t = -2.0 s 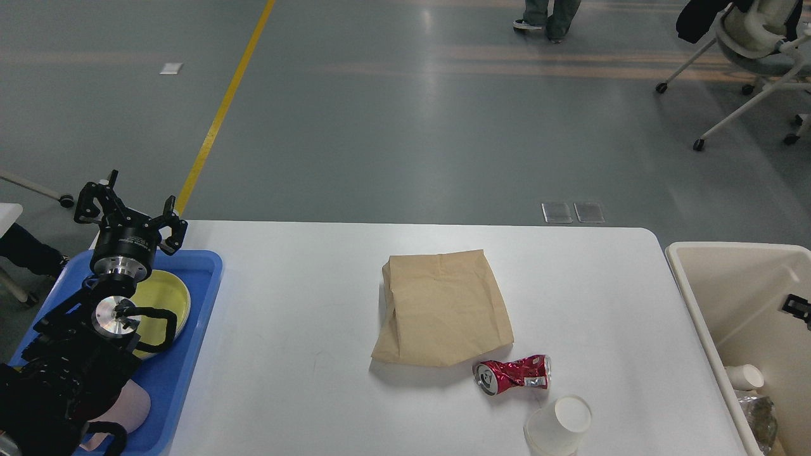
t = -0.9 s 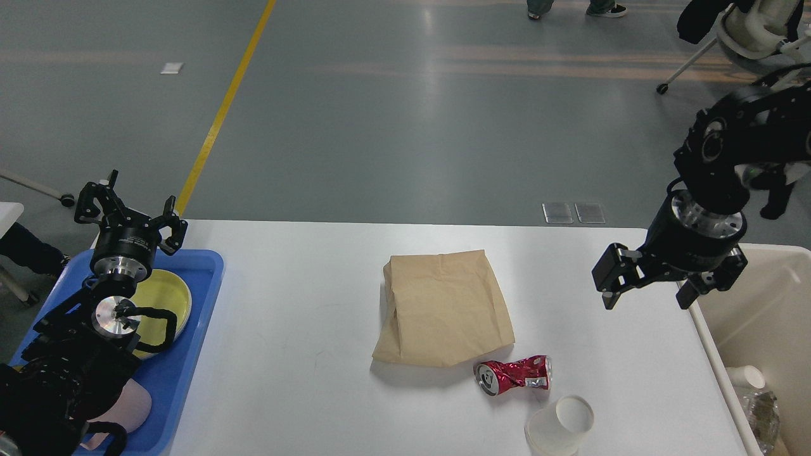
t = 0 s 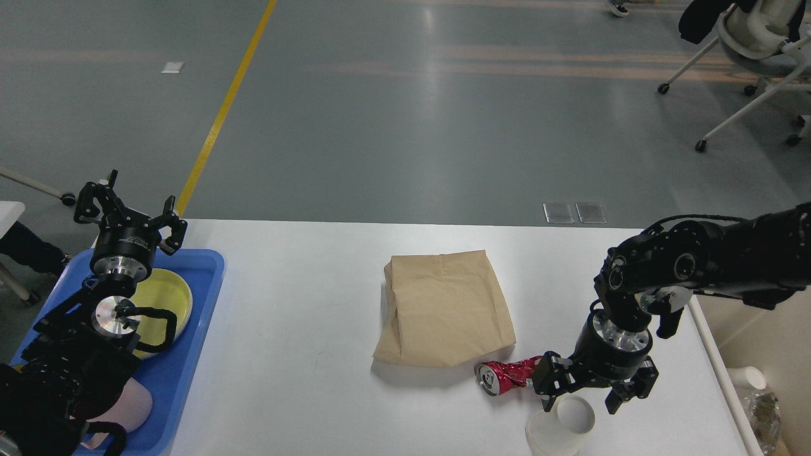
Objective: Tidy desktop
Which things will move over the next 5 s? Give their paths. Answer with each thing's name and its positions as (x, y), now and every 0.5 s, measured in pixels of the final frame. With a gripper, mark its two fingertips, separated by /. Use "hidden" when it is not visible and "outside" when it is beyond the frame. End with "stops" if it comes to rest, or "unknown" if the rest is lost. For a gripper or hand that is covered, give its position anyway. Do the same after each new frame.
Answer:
white paper cup: (559, 427) (562, 429) (582, 417) (623, 256) (724, 201) (766, 364) (778, 419) (781, 431) stops
robot's right gripper: (544, 403)/(603, 405) (551, 423)/(574, 424) (577, 418)/(577, 418) (615, 262)/(615, 262) (733, 190)/(736, 191) (810, 297)/outside (737, 248)/(800, 265) (571, 226)/(633, 222) (529, 305)/(586, 301) (512, 327)/(562, 350) (515, 346)/(557, 382)

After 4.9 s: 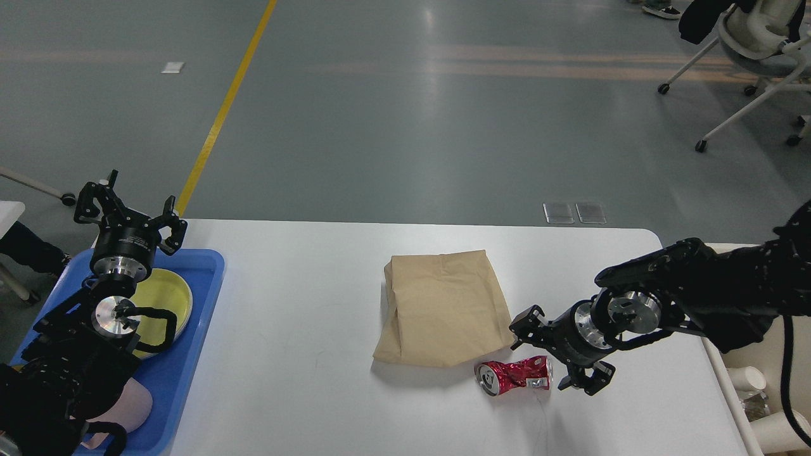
crushed red can: (513, 375) (513, 375) (511, 372) (512, 369) (570, 261) (612, 165) (783, 286) (766, 361) (758, 386) stops
robot's right gripper: (514, 347)/(558, 381) (503, 354)/(538, 396) (513, 358)/(537, 387) (526, 366)/(526, 366) (578, 269)/(578, 269) (635, 153)/(635, 153) (791, 258)/outside outside (611, 189)/(668, 196) (443, 235)/(499, 220) (399, 315)/(452, 296)

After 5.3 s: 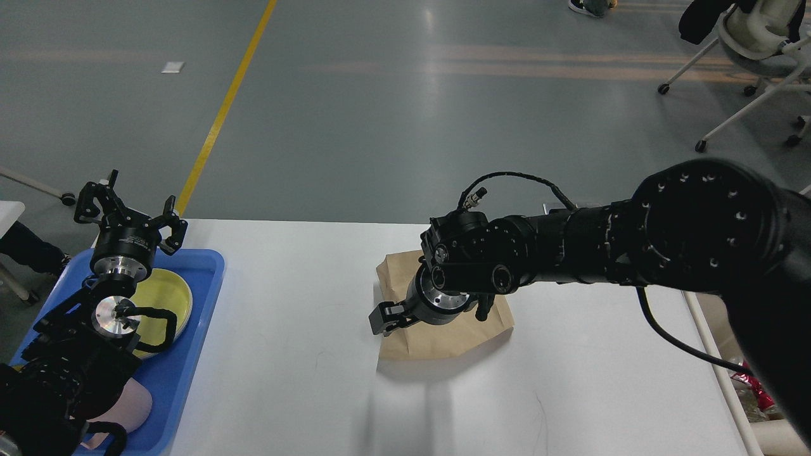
brown paper bag: (442, 301) (442, 301) (442, 301) (442, 303) (446, 303) (454, 300) (487, 264) (595, 174) (732, 226) (798, 348) (770, 366)
robot's right gripper: (387, 332)/(438, 318) (372, 327)/(423, 323) (387, 335)/(437, 334) (400, 336)/(448, 340) (414, 342)/(450, 346) (433, 351)/(433, 351) (457, 325)/(457, 325) (550, 183)/(550, 183) (724, 248)/(724, 248) (797, 338)/outside (734, 293)/(779, 331)

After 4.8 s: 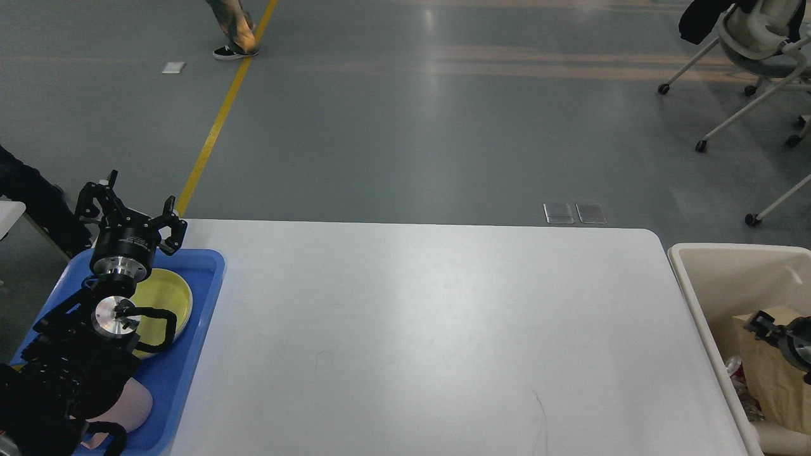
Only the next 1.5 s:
brown paper bag: (781, 369) (753, 361) stops
robot's right gripper: (758, 332)/outside (685, 225)/(707, 269) (659, 127)/(639, 174) (646, 132)/(619, 175)

